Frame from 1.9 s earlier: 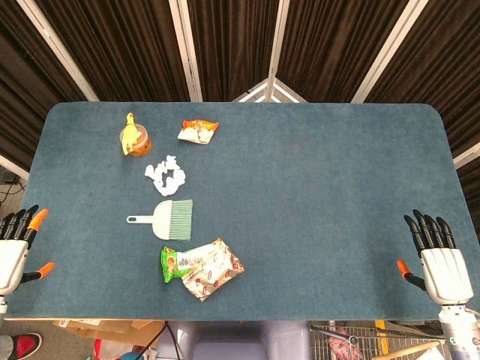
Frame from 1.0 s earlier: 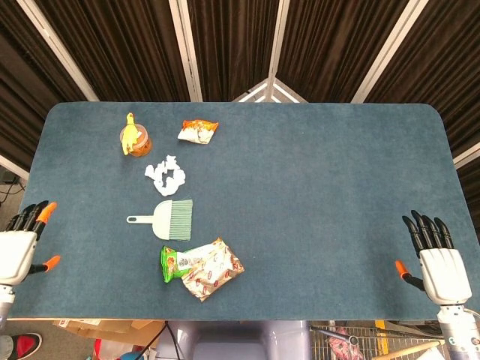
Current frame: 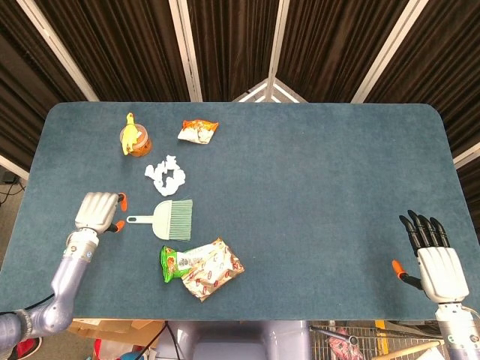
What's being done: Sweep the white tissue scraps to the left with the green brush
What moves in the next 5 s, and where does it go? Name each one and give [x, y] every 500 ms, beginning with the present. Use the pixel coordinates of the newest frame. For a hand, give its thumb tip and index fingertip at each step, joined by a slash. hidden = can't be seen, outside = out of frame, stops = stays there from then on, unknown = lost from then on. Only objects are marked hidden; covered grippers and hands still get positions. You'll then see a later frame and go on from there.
green hand brush: [165, 220] [165, 220] [165, 220] [165, 220] [166, 220] [164, 210] [168, 189] [176, 172] [177, 163] [170, 172] [144, 186]
large crumpled white tissue: [175, 178] [175, 178] [175, 178] [175, 178] [175, 178] [175, 178] hidden hidden [175, 178] [174, 179] [165, 180]
left robot hand: [123, 223]/[125, 210] [131, 224]/[134, 213] [136, 225]/[139, 214] [138, 225]/[141, 214] [139, 224]/[142, 213] [137, 210]/[140, 199] [141, 190]/[143, 178] [150, 177]/[151, 164] [152, 169]/[153, 157] [147, 177]/[147, 166] [118, 192]/[118, 181]
right robot hand: [394, 261]/[400, 216] [392, 262]/[398, 217] [391, 262]/[397, 217] [391, 262]/[397, 217] [390, 262]/[397, 217] [390, 262]/[397, 217] [389, 262]/[395, 217] [387, 262]/[394, 217] stops

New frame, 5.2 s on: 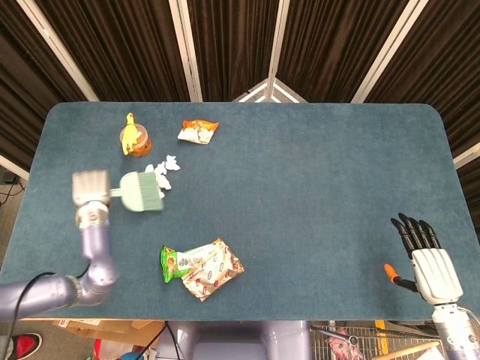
green hand brush: [133, 192] [110, 171] [150, 152] [168, 158] [169, 172] [135, 188] [101, 180] [141, 180] [157, 191] [134, 198] [95, 177]
small crumpled white tissue: [172, 163] [172, 163] [172, 163] hidden hidden hidden [125, 171] hidden hidden [124, 172] [124, 172]
elongated crumpled white tissue: [151, 174] [141, 195] [144, 201] [145, 202] hidden [142, 203] [125, 213] [117, 217] [117, 217] [116, 217] [115, 213]
large crumpled white tissue: [161, 180] [156, 181] [156, 182] [156, 182] [155, 182] [144, 184] [147, 184] [155, 184] [154, 183] [153, 183] [134, 185]
round white tissue wad: [160, 193] [177, 204] [179, 211] [179, 211] [179, 211] [179, 211] [179, 211] [179, 211] [170, 209] [156, 205] [126, 201]
left robot hand: [106, 198]/[106, 187] [84, 179]/[82, 166] [123, 160]/[121, 148] [144, 166]/[141, 154] [145, 180]/[142, 169] [110, 197]/[106, 185] [71, 192]/[68, 179] [110, 187]/[110, 174] [129, 195]/[130, 182] [107, 201]/[108, 189] [65, 184]/[64, 171]

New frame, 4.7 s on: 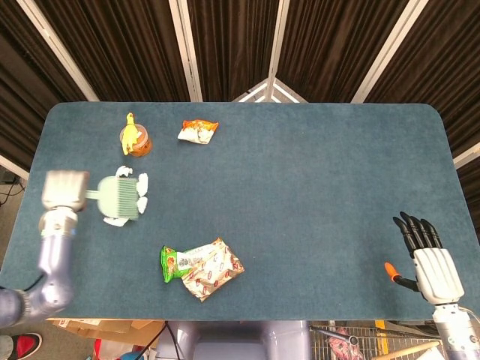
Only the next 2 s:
green hand brush: [111, 197] [85, 164] [136, 181] [122, 193] [128, 192]
large crumpled white tissue: [141, 184] [130, 185] [130, 185] hidden [126, 185]
round white tissue wad: [142, 204] [115, 199] [117, 199] hidden [117, 200]
left robot hand: [83, 201]/[83, 188] [53, 173]/[51, 159] [106, 184]/[108, 171] [95, 195]/[97, 183] [98, 196]/[100, 184]

